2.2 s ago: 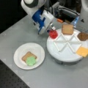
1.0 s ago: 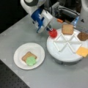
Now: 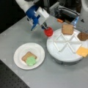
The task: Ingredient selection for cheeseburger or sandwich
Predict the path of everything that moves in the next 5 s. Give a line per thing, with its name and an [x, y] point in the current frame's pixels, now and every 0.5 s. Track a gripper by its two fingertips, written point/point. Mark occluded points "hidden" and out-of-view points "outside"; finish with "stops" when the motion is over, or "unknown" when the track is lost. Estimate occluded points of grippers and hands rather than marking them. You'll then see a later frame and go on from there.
red tomato slice: [49, 32] [42, 38] [36, 44] [32, 46] [29, 48] [26, 50] [25, 51] [26, 53] [26, 54] [27, 54] [28, 54]
gripper: [47, 30]/[47, 30] [41, 36]/[41, 36] [34, 43]/[34, 42] [31, 45]/[31, 45] [27, 47]/[28, 47] [24, 48]/[24, 48] [24, 50]/[25, 50] [24, 51]/[25, 51] [24, 52]/[25, 52] [26, 52]/[26, 52] [27, 52]/[28, 52]

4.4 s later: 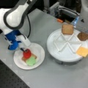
red tomato slice: [27, 54] [28, 54] [29, 54] [30, 56] [30, 57] stops
gripper: [25, 52]/[26, 52] [27, 52]/[28, 52] [27, 52]/[28, 52] [26, 53]/[28, 53] [24, 53]/[30, 53] [24, 48]/[31, 48] [29, 42]/[36, 42] [40, 36]/[49, 40] [52, 31]/[60, 36] [59, 30]/[68, 35] [62, 31]/[72, 37]

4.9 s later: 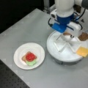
yellow cheese slice: [83, 52] [83, 52] [83, 52] [83, 52] [83, 52] [83, 52] [83, 52] [83, 52] [83, 52] [83, 51] [84, 48]
gripper: [62, 31]/[71, 37] [64, 34]/[74, 39] [63, 35]/[74, 41] [62, 37]/[72, 42] [61, 38]/[72, 43] [61, 39]/[72, 44] [61, 39]/[72, 44] [63, 39]/[74, 44] [63, 40]/[74, 44] [62, 40]/[73, 44] [62, 39]/[73, 42]

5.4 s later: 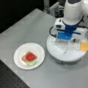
bread slice: hidden hidden hidden hidden [59, 31] [57, 31] [56, 32] [55, 33] [55, 33] stops
yellow cheese slice: [85, 46] [85, 46] [85, 46] [85, 45] [85, 44] [85, 42] [84, 41] [84, 40] [84, 39] stops
gripper: [61, 39]/[73, 41] [61, 39]/[73, 41] [62, 40]/[74, 42] [62, 42]/[74, 42] [62, 42]/[74, 41] [62, 42]/[74, 41] [62, 43]/[73, 40] [63, 43]/[73, 40] stops

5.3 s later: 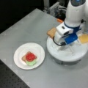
gripper: [63, 43]/[73, 39] [63, 43]/[73, 38] [59, 35]/[72, 35] [56, 27]/[66, 33] [48, 21]/[56, 26] [47, 21]/[54, 23] [51, 25]/[56, 22] [50, 27]/[55, 22] [49, 30]/[54, 24] [49, 31]/[53, 25] [50, 33]/[54, 27]

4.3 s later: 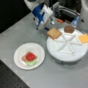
bread slice: [54, 33] [54, 33] [54, 33] [54, 33] [54, 33] [53, 32] [50, 29] [45, 29] [38, 33] [32, 37] [29, 44]
gripper: [49, 30]/[53, 25] [50, 32]/[54, 26] [51, 34]/[55, 29] [51, 34]/[54, 29] [52, 32]/[53, 30] [52, 30]/[52, 30] [48, 27]/[48, 26] [44, 27]/[44, 27] [33, 31]/[33, 30] [29, 35]/[29, 34] [27, 43]/[28, 42]

